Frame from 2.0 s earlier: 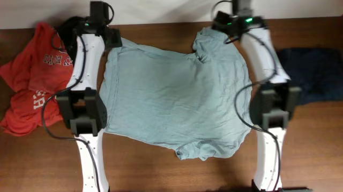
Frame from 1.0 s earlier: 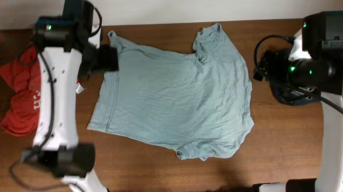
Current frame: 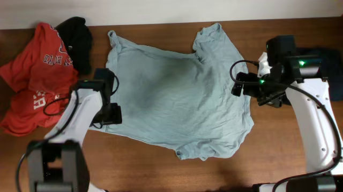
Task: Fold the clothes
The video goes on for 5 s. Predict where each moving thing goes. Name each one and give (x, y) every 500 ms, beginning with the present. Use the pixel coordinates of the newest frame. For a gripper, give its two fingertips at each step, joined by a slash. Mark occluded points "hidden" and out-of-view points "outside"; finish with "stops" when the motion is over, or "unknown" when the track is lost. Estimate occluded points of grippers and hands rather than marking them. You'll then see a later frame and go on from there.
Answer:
light blue t-shirt: (180, 95) (180, 95) (180, 95) (180, 95) (180, 95) (181, 94) (182, 92) (184, 91) (184, 90) (184, 89) (182, 86)
robot's left gripper: (92, 125)/(113, 123) (94, 124)/(110, 122) (95, 129)/(108, 128) (96, 128)/(102, 127) (99, 125)/(99, 125) (89, 92)/(89, 92) (82, 82)/(82, 82) (77, 78)/(77, 78) stops
robot's right gripper: (232, 91)/(259, 99) (232, 91)/(258, 98) (232, 91)/(258, 98) (232, 91)/(258, 98) (232, 91)/(258, 98) (228, 98)/(255, 103) (202, 134)/(230, 133) (197, 151)/(209, 149) (199, 155)/(210, 155) (200, 152)/(209, 152) (210, 155)/(210, 155)

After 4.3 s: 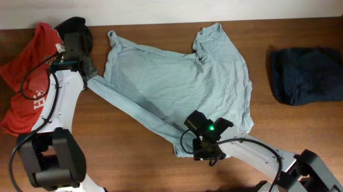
light blue t-shirt: (184, 90) (183, 87) (181, 84) (180, 81) stops
robot's right gripper: (197, 155)/(211, 155) (206, 152)/(206, 152) (196, 112)/(196, 112) (196, 120)/(212, 120) (195, 123)/(205, 122) (214, 127)/(214, 127) (226, 119)/(226, 119) (216, 121)/(216, 121) (192, 115)/(208, 112) (195, 119)/(209, 117) (201, 121)/(211, 120)

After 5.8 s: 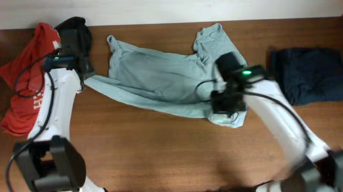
light blue t-shirt: (180, 79) (180, 75) (180, 81) (180, 86) (180, 89) stops
robot's left gripper: (74, 76)/(74, 76) (59, 70)/(59, 70) (50, 88)/(50, 88) (48, 95)/(48, 95) (63, 92)/(63, 92) (70, 90)/(70, 90) (75, 90)/(75, 90) (79, 92)/(79, 92) (70, 94)/(87, 87) (73, 84)/(90, 77) (87, 77)/(104, 73)
robot's right gripper: (218, 111)/(218, 111) (244, 120)/(244, 120) (251, 133)/(252, 133) (251, 130)/(251, 130) (241, 122)/(241, 122) (247, 116)/(247, 116) (244, 113)/(245, 113) (241, 110)/(242, 110) (235, 108)/(248, 109) (234, 106)/(248, 108) (215, 106)/(228, 106)

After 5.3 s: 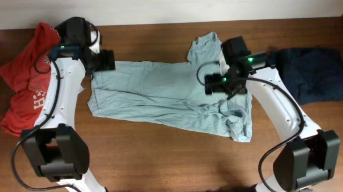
robot's left gripper: (90, 64)/(111, 61) (93, 50)/(113, 48) (93, 54)/(108, 52) (90, 61)/(103, 57) (86, 65)/(98, 61) (92, 63)/(95, 62) (93, 64)/(93, 64) (89, 53)/(89, 53) (104, 56)/(104, 56) (111, 57)/(111, 57) (111, 57)/(111, 57)
robot's right gripper: (205, 87)/(228, 87) (206, 68)/(231, 68) (207, 71)/(231, 71) (207, 73)/(231, 73) (207, 75)/(231, 74) (207, 74)/(231, 74) (207, 74)/(230, 73) (205, 68)/(227, 67) (202, 40)/(223, 40) (210, 33)/(225, 40) (209, 34)/(220, 39)

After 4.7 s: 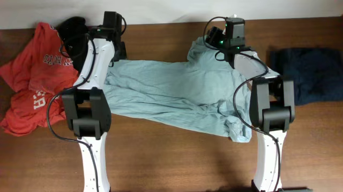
light blue t-shirt: (181, 90) (181, 90) (181, 90) (181, 90) (182, 89) (184, 85) (178, 86) (173, 87) (173, 90) (172, 95) (173, 98)
robot's left gripper: (111, 57)/(111, 57) (111, 57)/(111, 57) (111, 57)/(111, 57) (111, 57)/(111, 57) (111, 55)/(111, 55) (100, 35)/(100, 35) (81, 41)/(81, 41) (80, 41)/(80, 41) (81, 43)/(81, 43) (83, 47)/(83, 47) (87, 58)/(87, 58)
robot's right gripper: (208, 32)/(221, 38) (208, 36)/(218, 42) (208, 36)/(216, 41) (211, 39)/(213, 40) (218, 28)/(218, 28) (238, 36)/(238, 36) (245, 52)/(245, 52) (251, 51)/(252, 51) (256, 60)/(256, 60) (243, 86)/(243, 86) (244, 93)/(244, 93)

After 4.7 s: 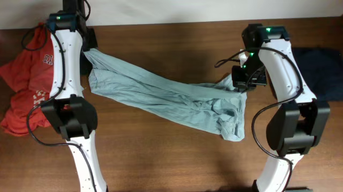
robot's left gripper: (83, 48)/(83, 48) (90, 64)/(90, 64) (82, 64)/(98, 62) (81, 61)/(99, 59) (79, 48)/(97, 45) (91, 58)/(111, 56) (92, 71)/(111, 69) (92, 75)/(109, 74) (95, 78)/(108, 77) (102, 79)/(103, 79) (106, 73)/(107, 73)
robot's right gripper: (239, 92)/(240, 92) (249, 93)/(249, 93) (248, 96)/(248, 96) (232, 108)/(244, 109) (230, 106)/(244, 108) (230, 83)/(256, 87) (227, 83)/(252, 86) (228, 87)/(251, 89) (226, 92)/(249, 94) stops

